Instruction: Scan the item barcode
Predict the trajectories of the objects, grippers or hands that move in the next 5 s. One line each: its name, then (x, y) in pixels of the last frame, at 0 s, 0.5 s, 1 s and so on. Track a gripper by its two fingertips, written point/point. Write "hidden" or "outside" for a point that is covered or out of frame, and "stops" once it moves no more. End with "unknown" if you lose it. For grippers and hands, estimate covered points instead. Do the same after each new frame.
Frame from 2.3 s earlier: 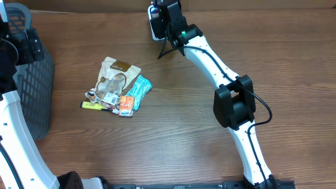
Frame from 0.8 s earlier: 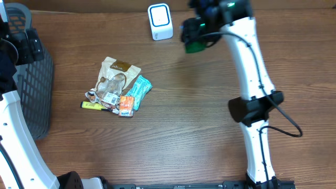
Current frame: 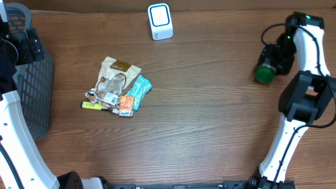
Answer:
white jar with green lid: (267, 71) (275, 76) (273, 72) hidden hidden hidden hidden (271, 72) (271, 72) (276, 74) (276, 74)
teal wipes packet: (138, 92) (138, 92) (138, 92) (138, 92) (138, 92) (137, 93) (137, 93) (136, 94) (134, 96) (165, 91) (177, 90)
small orange tissue pack: (126, 106) (126, 106) (126, 106) (126, 106) (126, 106) (126, 107) (126, 107) (126, 109) (124, 111) (129, 115) (129, 115)
right gripper: (261, 61)/(278, 68) (268, 67)/(285, 75) (276, 59)/(300, 76) (231, 51)/(258, 62) (186, 43)/(216, 48) (170, 58)/(191, 65) (154, 74)/(165, 82) (144, 83)/(148, 92) (141, 83)/(145, 92) (171, 80)/(174, 84) (182, 85)/(184, 88)

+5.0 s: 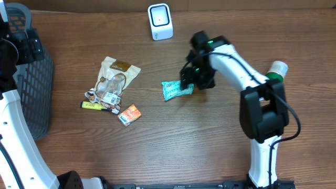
teal wipes packet: (177, 90) (177, 89) (176, 90) (171, 92) (185, 72) (192, 59) (180, 37) hidden hidden hidden hidden
right gripper: (182, 85)/(184, 88) (184, 83)/(186, 86) (181, 87)/(183, 89) (178, 89)/(179, 92) (193, 71)/(194, 74) (200, 59)/(201, 62) (186, 37)/(188, 40) (173, 9)/(175, 12) (164, 8)/(167, 9) (157, 10)/(160, 11) (157, 12)/(160, 13)

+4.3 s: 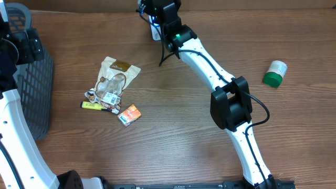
teal wipes packet: hidden hidden hidden (188, 15) (230, 47) (253, 64) stops
right gripper: (156, 9)/(160, 11) (157, 11)/(160, 12) (157, 13)/(160, 14) (188, 14)/(191, 18) (232, 41)/(242, 47) (235, 55)/(251, 61) (190, 56)/(211, 62) (139, 95)/(149, 101) (128, 109)/(136, 116) stops

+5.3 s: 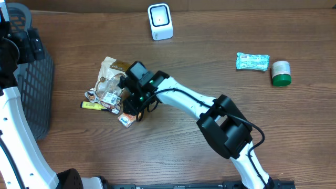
small orange tissue pack: (129, 117) (134, 115) (166, 91) (173, 91) (171, 98) (172, 98) (174, 100) (174, 100) (174, 100) (173, 100) (171, 101)
right gripper: (124, 109)/(134, 115) (136, 108)/(142, 113) (170, 85)/(174, 90) (176, 80)/(181, 85) (173, 82)/(180, 87) (169, 92)/(176, 96) (176, 94)/(179, 98) (175, 87)/(180, 90) (177, 89)/(182, 91) (176, 93)/(179, 96) (177, 99)/(179, 101)

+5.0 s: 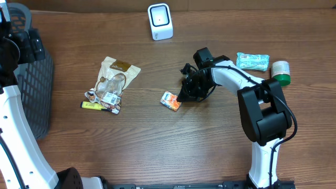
small orange tissue pack: (171, 101) (169, 83) (171, 72) (172, 81) (172, 93) (176, 15) hidden hidden hidden hidden (202, 34)
right gripper: (177, 99)/(179, 101) (176, 85)/(178, 88) (178, 76)/(180, 79) (179, 81)/(181, 85) (179, 90)/(182, 94) (179, 18)/(181, 23) (165, 14)/(167, 16) (160, 16)/(163, 17) (158, 18)/(162, 20) (171, 24)/(174, 26) (204, 36)/(206, 40)

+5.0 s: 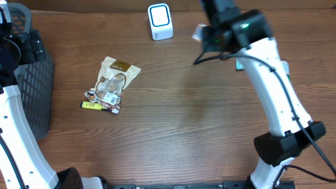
small orange tissue pack: (202, 34) (247, 67) (260, 90) stops
beige and brown snack pouch: (112, 85) (112, 85) (112, 85) (112, 85) (112, 85) (111, 85) (108, 83) (108, 83) (110, 82) (124, 80) (144, 91)
right gripper: (204, 36)/(206, 40) (244, 60)/(252, 65) (232, 67)/(256, 77) (163, 51)/(180, 58) (132, 69)/(147, 74) (121, 75)/(130, 78) (120, 71)/(123, 75) (120, 68)/(124, 77) (103, 80)/(112, 90) (114, 84)/(126, 89) (138, 99)/(171, 94)

